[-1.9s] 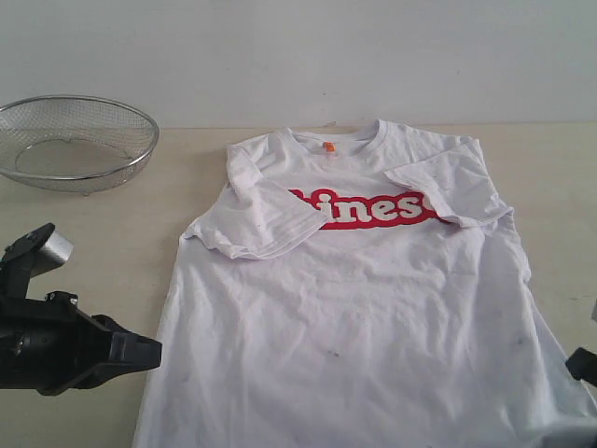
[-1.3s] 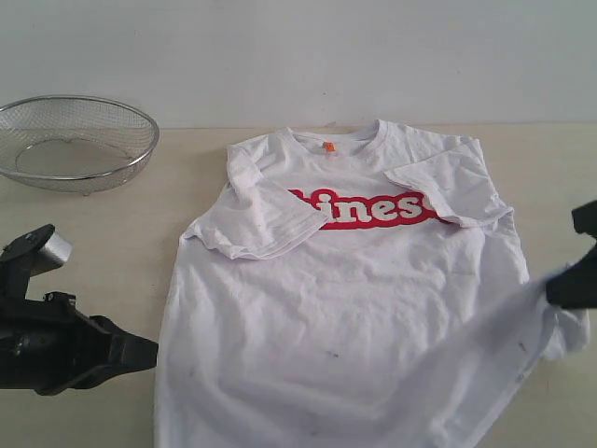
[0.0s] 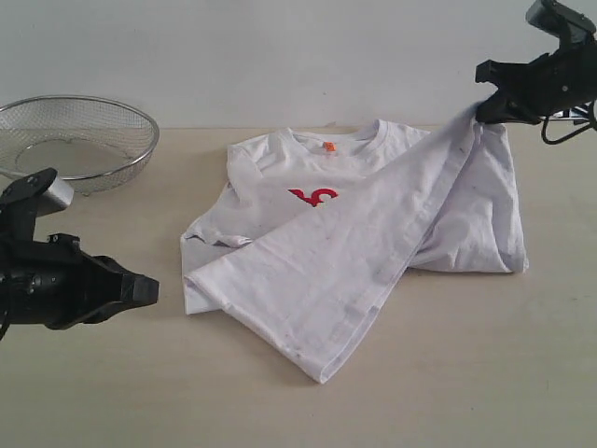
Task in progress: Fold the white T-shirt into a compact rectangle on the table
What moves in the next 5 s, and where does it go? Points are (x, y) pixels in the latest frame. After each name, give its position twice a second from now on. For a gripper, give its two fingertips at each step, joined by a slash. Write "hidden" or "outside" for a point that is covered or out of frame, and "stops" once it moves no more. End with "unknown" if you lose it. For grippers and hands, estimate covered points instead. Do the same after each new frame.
robot's left gripper: (154, 293)/(157, 293) (158, 292)/(161, 292) (189, 304)/(191, 305) (249, 336)/(256, 335) (232, 329)/(275, 321) (254, 313)/(294, 298) (288, 331)/(310, 322) (301, 319)/(304, 319) (250, 326)/(253, 326) (238, 324)/(289, 318) (274, 322)/(323, 295)
robot's right gripper: (479, 117)/(480, 117) (476, 123)/(479, 124) (462, 118)/(484, 127) (465, 106)/(465, 106) (459, 114)/(459, 114) (458, 115)/(458, 115) (463, 97)/(463, 97) (466, 85)/(466, 85) (466, 96)/(466, 96) stops

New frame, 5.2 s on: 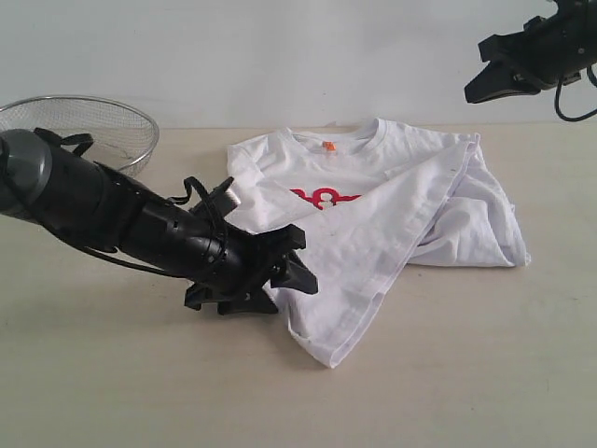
white T-shirt: (352, 223) (353, 213) (354, 203) (354, 200) stops
robot's left gripper: (280, 310)/(322, 287) (293, 285)/(297, 283) (259, 207)/(262, 207) (267, 140)/(271, 140) (261, 127)/(264, 128) (254, 140)/(287, 142) (276, 122)/(296, 123) (264, 162)/(293, 162) (232, 195)/(250, 198) (238, 208)/(240, 208) (236, 236)/(239, 236)
robot's right gripper: (466, 96)/(466, 96) (465, 97)/(466, 97) (464, 101)/(464, 101) (462, 103)/(462, 103) (461, 106)/(461, 106) (459, 112)/(459, 112) (459, 114)/(459, 114) (459, 115)/(459, 115) (458, 119)/(458, 119) (459, 172)/(459, 172) (473, 229)/(473, 229)

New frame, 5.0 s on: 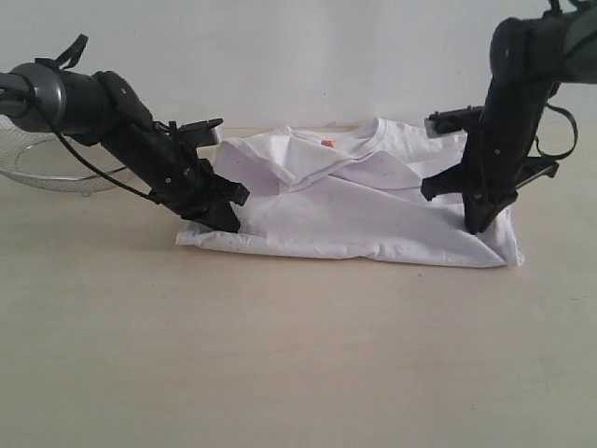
white T-shirt: (352, 198) (354, 197) (356, 197) (355, 200) (345, 236) (339, 272) (340, 296) (340, 311) stops
robot's left gripper: (236, 236)/(239, 236) (234, 237)/(237, 237) (234, 237)/(236, 237) (230, 244)/(232, 244) (214, 291)/(217, 291) (145, 397)/(148, 397) (186, 327)/(189, 328) (205, 272)/(207, 274) (206, 290)/(208, 293) (215, 254)/(218, 254) (233, 320)/(234, 322)
robot's right gripper: (473, 229)/(473, 229) (558, 234)/(558, 234) (477, 214)/(477, 214) (473, 239)/(473, 239) (478, 276)/(478, 276) (494, 369)/(494, 369) (477, 326)/(477, 326) (461, 304)/(461, 304) (455, 284)/(455, 284) stops

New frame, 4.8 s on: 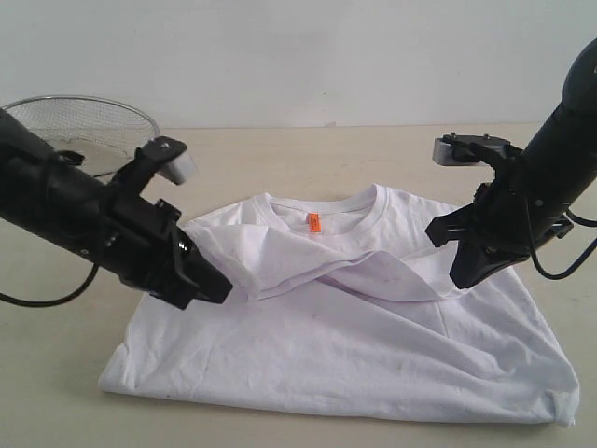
robot's left gripper: (227, 290)/(229, 292) (256, 312)/(257, 315) (259, 300)/(261, 302) (266, 253)/(268, 255) (217, 183)/(219, 183) (232, 181)/(234, 182) (254, 277)/(256, 278) (250, 269)/(253, 271) (249, 278)/(252, 279) stops
robot's right gripper: (454, 283)/(454, 283) (453, 286)/(453, 286) (438, 342)/(438, 342) (444, 356)/(444, 356) (445, 357)/(445, 357) (445, 349)/(445, 349) (444, 297)/(466, 290) (418, 291)/(456, 279) (397, 284)/(434, 274) (406, 284)/(406, 284) (384, 210)/(384, 210)

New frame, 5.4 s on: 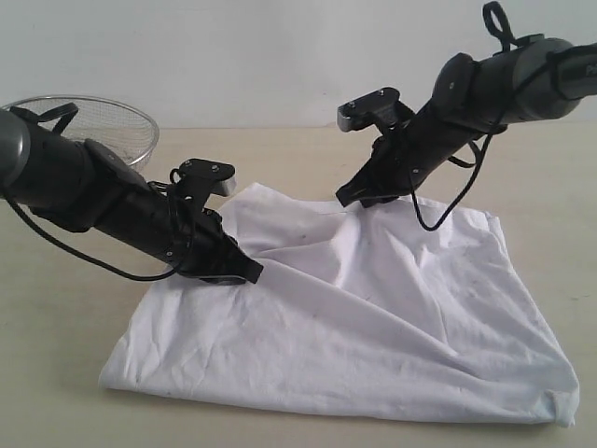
robot's left gripper: (247, 275)/(250, 276) (246, 271)/(248, 272) (191, 172)/(194, 173) (209, 145)/(211, 145) (219, 188)/(233, 182) (246, 204)/(267, 197) (241, 199)/(263, 191) (257, 203)/(274, 199) (253, 159)/(256, 159) (207, 175)/(210, 175) (174, 189)/(177, 189)
robot's right gripper: (364, 202)/(364, 202) (353, 190)/(353, 190) (382, 225)/(382, 225) (407, 324)/(407, 323) stops

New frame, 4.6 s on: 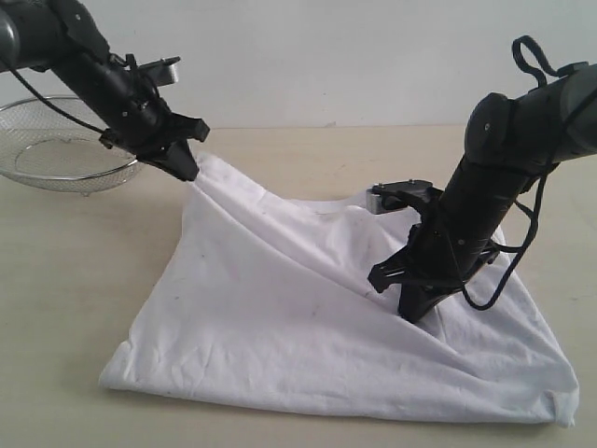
white T-shirt: (336, 303) (338, 306) (335, 306) (326, 304) (317, 301) (313, 301) (313, 301) (332, 300) (350, 300) (368, 300) (393, 300)
robot's left gripper: (194, 177)/(197, 177) (182, 182)/(184, 181) (236, 229)/(238, 229) (223, 253)/(226, 253) (197, 254)/(199, 253) (205, 207)/(207, 206) (195, 280)/(197, 279) (194, 284)/(196, 283) (194, 284)/(197, 283) (243, 302)/(246, 302) (260, 320)/(263, 319)
robot's right gripper: (407, 323)/(407, 323) (407, 317)/(407, 317) (442, 185)/(442, 185) (417, 231)/(417, 231) (461, 181)/(461, 181) (546, 217)/(546, 217) (508, 278)/(508, 278) (473, 286)/(511, 307) (439, 302)/(441, 303) (520, 295)/(521, 295) (547, 286)/(548, 286)

